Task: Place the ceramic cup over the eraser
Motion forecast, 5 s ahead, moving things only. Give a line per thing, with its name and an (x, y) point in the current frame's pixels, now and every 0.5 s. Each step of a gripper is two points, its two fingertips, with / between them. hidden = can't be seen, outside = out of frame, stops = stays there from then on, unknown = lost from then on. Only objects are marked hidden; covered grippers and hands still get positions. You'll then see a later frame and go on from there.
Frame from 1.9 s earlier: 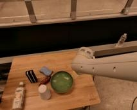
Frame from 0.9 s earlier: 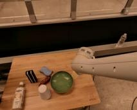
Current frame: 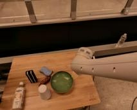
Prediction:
white ceramic cup: (45, 92) (45, 92) (45, 92) (45, 92) (45, 92) (45, 92) (45, 92) (45, 92) (45, 92) (45, 93) (44, 89)
robot's right gripper: (74, 76)/(85, 64) (60, 78)/(69, 64) (48, 82)/(56, 66) (48, 82)/(55, 65) (39, 86)/(44, 69) (40, 91)/(45, 73) (38, 97)/(43, 79) (38, 99)/(43, 81) (39, 97)/(43, 84) (42, 93)/(43, 89) (40, 89)/(41, 87)

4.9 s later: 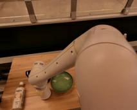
white ceramic cup: (45, 92) (39, 79) (34, 65) (31, 65) (29, 65) (30, 67) (31, 68) (31, 68) (30, 70) (29, 70) (29, 70)
robot's right gripper: (41, 90)/(42, 89) (36, 79)/(36, 78) (29, 64)/(29, 62) (22, 59)/(22, 58) (24, 63)/(24, 62) (25, 65)/(25, 64) (26, 66)/(26, 65) (26, 66)/(26, 65) (24, 67)/(24, 66) (23, 68)/(23, 67) (24, 72)/(23, 64)

